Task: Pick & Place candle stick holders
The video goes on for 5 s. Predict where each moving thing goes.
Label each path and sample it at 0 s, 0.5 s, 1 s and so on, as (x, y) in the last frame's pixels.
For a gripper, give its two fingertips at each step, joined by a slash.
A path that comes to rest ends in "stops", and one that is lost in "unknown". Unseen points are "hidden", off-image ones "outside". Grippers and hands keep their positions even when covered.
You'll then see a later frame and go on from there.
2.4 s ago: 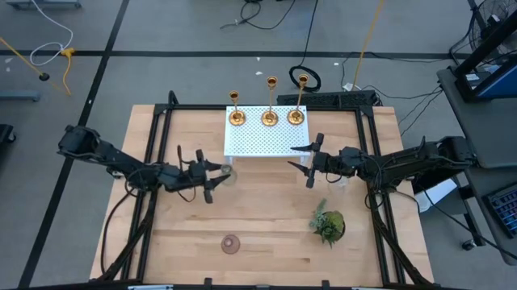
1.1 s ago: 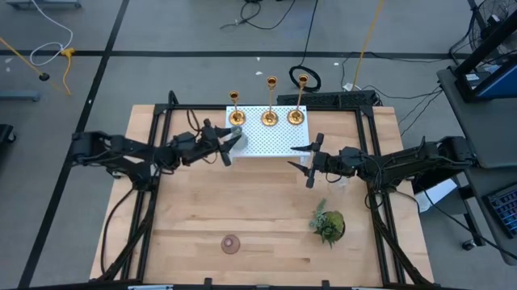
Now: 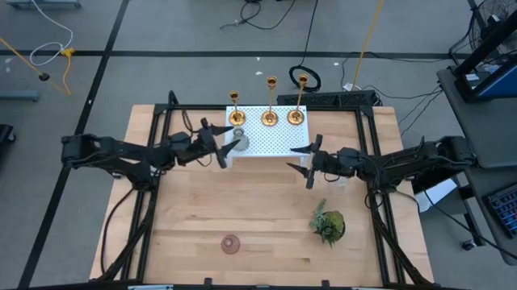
pink glass holder: (230, 244) (230, 244) (230, 244) (231, 245) (234, 248) (240, 251) (241, 252) (242, 253) (245, 253) (247, 254) (251, 253)
robot's left gripper: (234, 128)/(240, 140) (222, 143)/(226, 156) (221, 200)/(216, 210) (230, 222)/(223, 234) (232, 232)/(226, 244) (239, 238)/(233, 249) (240, 241)/(233, 253) (241, 244)/(233, 256) (245, 244)/(238, 256) (245, 247)/(238, 260) (253, 246)/(247, 259)
robot's right gripper: (287, 163)/(290, 150) (282, 166)/(285, 155) (279, 168)/(281, 156) (280, 159)/(283, 146) (284, 139)/(289, 127) (284, 132)/(290, 120) (282, 138)/(286, 126) (280, 163)/(279, 150) (282, 183)/(278, 170) (285, 198)/(280, 186) (283, 197)/(279, 184)

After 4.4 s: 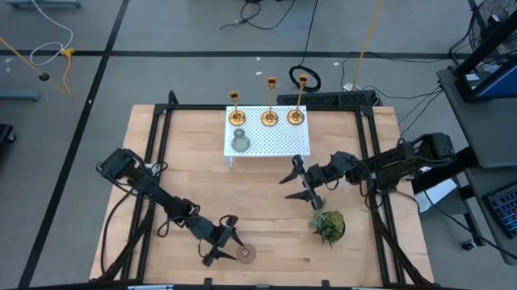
pink glass holder: (246, 254) (250, 253) (253, 252) (256, 249) (260, 235) (269, 206) (278, 178) (281, 155) (276, 142) (272, 136) (269, 135)
robot's left gripper: (244, 246)/(237, 258) (252, 246)/(246, 258) (258, 244)/(252, 257) (261, 242)/(257, 255) (265, 235)/(263, 243) (277, 206)/(276, 214) (286, 171)/(289, 179) (286, 148)/(291, 155) (277, 129)/(284, 134) (272, 124)/(281, 131) (272, 124)/(281, 131)
robot's right gripper: (285, 196)/(279, 183) (283, 197)/(279, 184) (283, 197)/(279, 184) (283, 197)/(278, 184) (283, 197)/(278, 184) (286, 195)/(282, 181) (296, 190)/(291, 176) stops

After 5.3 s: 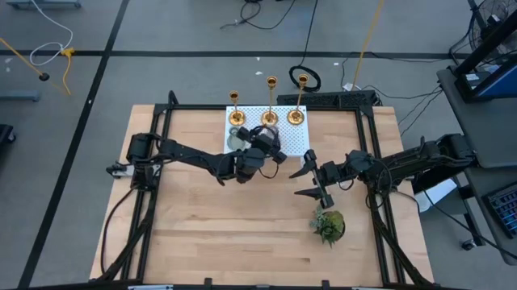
clear glass holder: (338, 184) (338, 184) (338, 184) (338, 184) (338, 184) (338, 184) (333, 184) (325, 182) (321, 181) (317, 179) (309, 163)
robot's left gripper: (266, 123)/(277, 131) (261, 125)/(272, 133) (245, 133)/(252, 146) (219, 134)/(227, 147) stops
robot's right gripper: (294, 192)/(289, 178) (293, 193)/(288, 179) (290, 193)/(287, 179) (311, 186)/(311, 174) (331, 183)/(334, 174) (339, 186)/(343, 177) (341, 187)/(345, 180) (323, 186)/(325, 179) (315, 183)/(317, 176) (311, 180)/(312, 174) (306, 163)/(307, 156)

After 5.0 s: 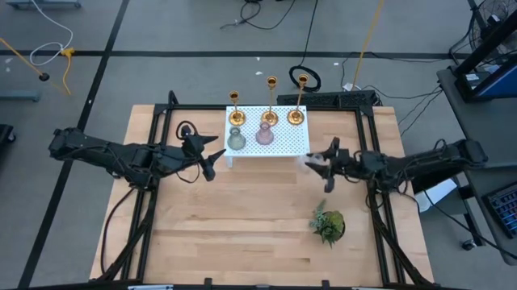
clear glass holder: (309, 163) (297, 139) stops
robot's left gripper: (219, 137)/(226, 149) (219, 137)/(226, 148) (219, 137)/(226, 149) (219, 137)/(226, 149) (219, 137)/(226, 149) (218, 136)/(225, 148) (199, 129)/(205, 142) (202, 147)/(206, 160) (195, 149)/(197, 154) (198, 152)/(198, 153) (203, 158)/(203, 159)
robot's right gripper: (306, 163)/(307, 156) (292, 135)/(295, 130) (291, 132)/(294, 126) (291, 130)/(297, 121) (285, 129)/(290, 121) (287, 125)/(293, 115) (304, 149)/(305, 136) (326, 153)/(326, 150) (331, 155)/(331, 155) (329, 149)/(329, 149) (325, 151)/(325, 151)

